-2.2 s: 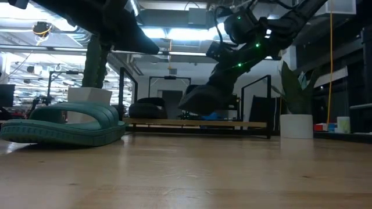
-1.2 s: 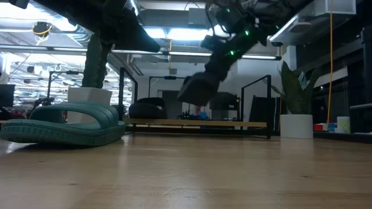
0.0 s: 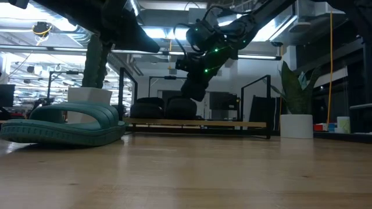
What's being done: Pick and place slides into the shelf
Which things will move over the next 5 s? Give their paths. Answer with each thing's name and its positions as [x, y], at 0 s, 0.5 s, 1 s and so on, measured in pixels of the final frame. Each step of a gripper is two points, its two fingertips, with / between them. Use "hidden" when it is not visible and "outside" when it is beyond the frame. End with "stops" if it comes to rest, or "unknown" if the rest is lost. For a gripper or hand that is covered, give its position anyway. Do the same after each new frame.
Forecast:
robot's left gripper: [159, 49]/[159, 49] [159, 49]/[159, 49] [159, 49]/[159, 49] [157, 47]/[157, 47] [156, 47]/[156, 47] [163, 52]/[163, 52] [174, 30]/[177, 30] [170, 39]/[172, 40] [171, 38]/[173, 40] [184, 56]/[185, 59] [168, 84]/[169, 90]
robot's right gripper: [181, 100]/[181, 100] [177, 101]/[179, 99] [171, 92]/[172, 90] [178, 56]/[178, 56] [208, 31]/[208, 31] [221, 40]/[221, 40] [226, 41]/[226, 42] [228, 34]/[228, 34] [236, 45]/[236, 45] [258, 47]/[257, 47] [261, 59]/[261, 60]

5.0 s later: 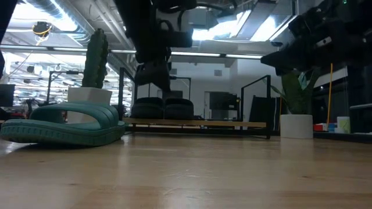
robot's left gripper: [168, 84]/[169, 90] [166, 89]/[167, 94] [166, 89]/[168, 94] [165, 93]/[167, 98] [163, 92]/[166, 100] [152, 93]/[154, 102] [155, 103]/[153, 113] [155, 102]/[154, 113] [154, 103]/[154, 113] [154, 103]/[154, 113] [154, 108]/[154, 112]

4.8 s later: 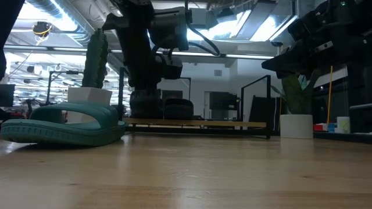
robot's left gripper: [154, 105]/[154, 111] [153, 110]/[154, 112] [150, 107]/[150, 108] [148, 110]/[148, 110] [145, 110]/[145, 111] [146, 109]/[146, 110] [146, 108]/[146, 111] [146, 105]/[146, 112] [158, 90]/[159, 96] [185, 90]/[187, 95] [186, 96]/[187, 100]

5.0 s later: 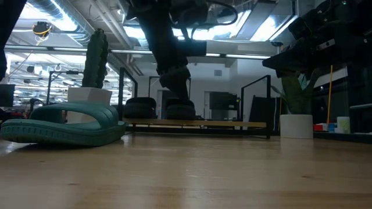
black slide sandal: [180, 109] [180, 109] [180, 109] [179, 109] [177, 109] [173, 109] [170, 109] stops
robot's left gripper: [186, 96]/[187, 100] [186, 98]/[187, 102] [185, 103]/[185, 109] [184, 105]/[185, 111] [184, 107]/[184, 108] [182, 101]/[182, 101] [173, 104]/[173, 104] [172, 103]/[172, 103] [172, 106]/[172, 107] [172, 101]/[173, 106] [174, 83]/[175, 88]

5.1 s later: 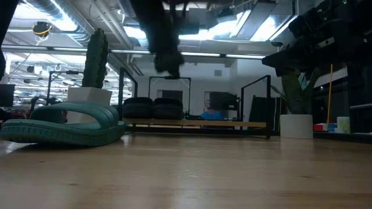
robot's left gripper: [176, 72]/[178, 77] [174, 33]/[177, 36] [164, 38]/[167, 41] [144, 33]/[148, 34] [106, 16]/[104, 11] [103, 39]/[102, 36] [100, 55]/[96, 51] [30, 57]/[14, 46] outside outside outside
robot's right gripper: [263, 60]/[262, 61] [263, 60]/[263, 61] [263, 60]/[262, 61] [263, 60]/[262, 60] [263, 58]/[262, 58] [262, 53]/[261, 53] [261, 42]/[260, 43] [260, 39]/[260, 40] [261, 42]/[260, 43] [261, 47]/[260, 47] [261, 46]/[260, 47]

